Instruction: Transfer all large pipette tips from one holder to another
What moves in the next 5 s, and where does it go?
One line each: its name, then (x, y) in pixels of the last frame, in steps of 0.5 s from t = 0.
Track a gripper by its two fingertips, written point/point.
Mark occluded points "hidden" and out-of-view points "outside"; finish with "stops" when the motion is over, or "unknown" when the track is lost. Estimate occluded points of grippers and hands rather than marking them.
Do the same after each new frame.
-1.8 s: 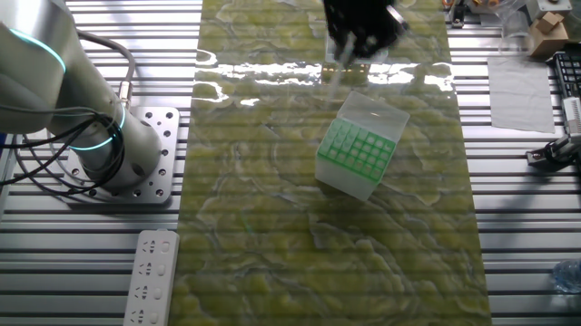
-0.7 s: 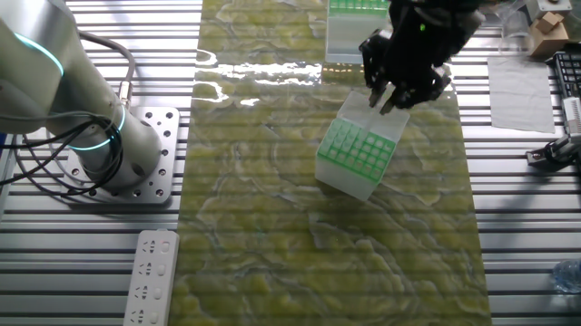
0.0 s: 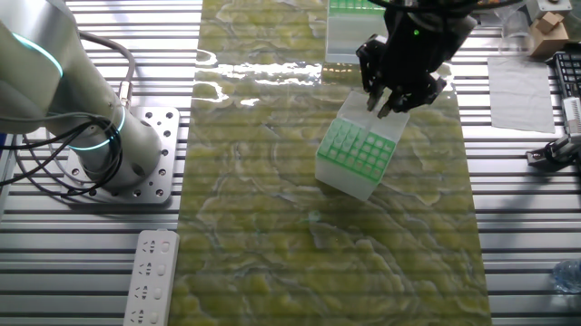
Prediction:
large clear pipette tip: (370, 120) (364, 129) (357, 137) (349, 146) (344, 152) stops
gripper: (375, 110)/(380, 113) (370, 119)/(375, 123) (364, 116)/(378, 126) (361, 97)/(373, 108) (361, 78)/(361, 78) (357, 70)/(357, 70) (357, 68)/(357, 68) (357, 67)/(357, 67) (364, 27)/(364, 27) outside outside

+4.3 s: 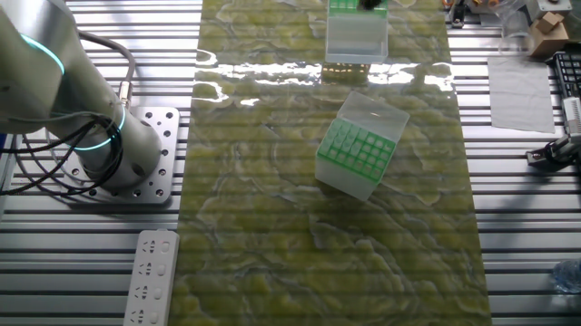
gripper: (363, 1)/(362, 8) outside outside outside outside outside outside outside outside outside outside

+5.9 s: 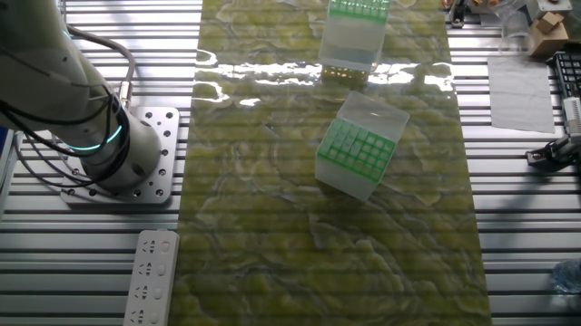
large clear pipette tip: hidden hidden hidden hidden hidden hidden hidden (339, 4) (345, 26) (348, 44) (349, 47)
gripper: outside outside outside outside outside outside outside outside outside (354, 17)/(358, 20) (352, 25)/(357, 27)

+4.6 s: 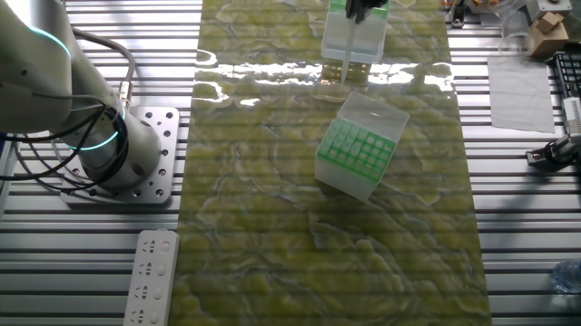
large clear pipette tip: (349, 48) (350, 47) (350, 47) (356, 59) (373, 90) (378, 105) (377, 108) (375, 111) stops
gripper: (354, 18)/(358, 21) (352, 25)/(357, 27) (352, 26)/(357, 28) (358, 31)/(363, 33) (383, 79)/(389, 81) (381, 93)/(387, 95) (380, 94)/(385, 97) (378, 96)/(383, 99) stops

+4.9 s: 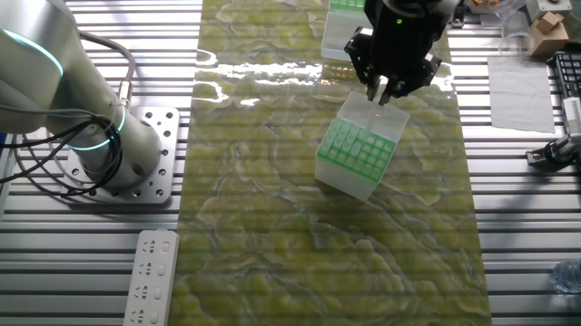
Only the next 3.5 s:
large clear pipette tip: (373, 110) (370, 114) (366, 119) (362, 128) (357, 143) (351, 156) stops
gripper: (376, 98)/(381, 100) (374, 100)/(379, 103) (370, 104)/(375, 107) (367, 108)/(372, 110) (364, 107)/(375, 111) (364, 90)/(383, 101) (371, 74)/(371, 74) (362, 61)/(362, 61)

